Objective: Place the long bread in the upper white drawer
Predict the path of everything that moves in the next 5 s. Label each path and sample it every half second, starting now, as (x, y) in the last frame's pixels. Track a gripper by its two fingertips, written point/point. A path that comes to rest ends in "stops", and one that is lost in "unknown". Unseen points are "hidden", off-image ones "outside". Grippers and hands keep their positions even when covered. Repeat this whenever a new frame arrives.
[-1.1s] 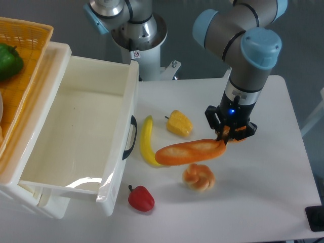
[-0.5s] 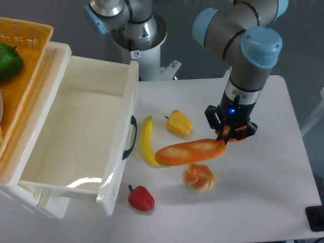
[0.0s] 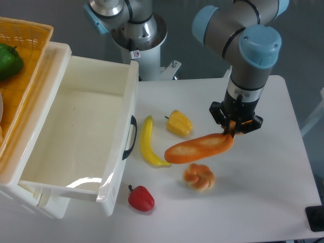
long bread loaf: (199, 148) (203, 136) (188, 136) (162, 129) (130, 125) (96, 127) (82, 128) (80, 129) (77, 130) (75, 131) (73, 133)
gripper: (230, 134)/(230, 134) (231, 112)/(231, 112) (212, 110)/(212, 110) (191, 98)/(191, 98) (152, 94)/(152, 94) (123, 98)/(123, 98) (110, 101)/(106, 100) (109, 102)/(97, 101) (110, 102)/(94, 100) (111, 103)/(92, 101) (116, 105)/(97, 103)

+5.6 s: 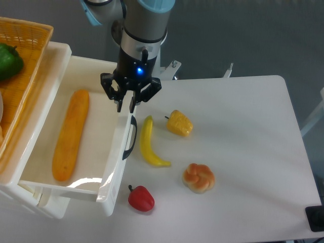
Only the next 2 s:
gripper: (132, 110)/(119, 109) (140, 110)/(132, 110) (140, 111)/(135, 110) (172, 117)/(145, 116) (189, 122)/(155, 121)

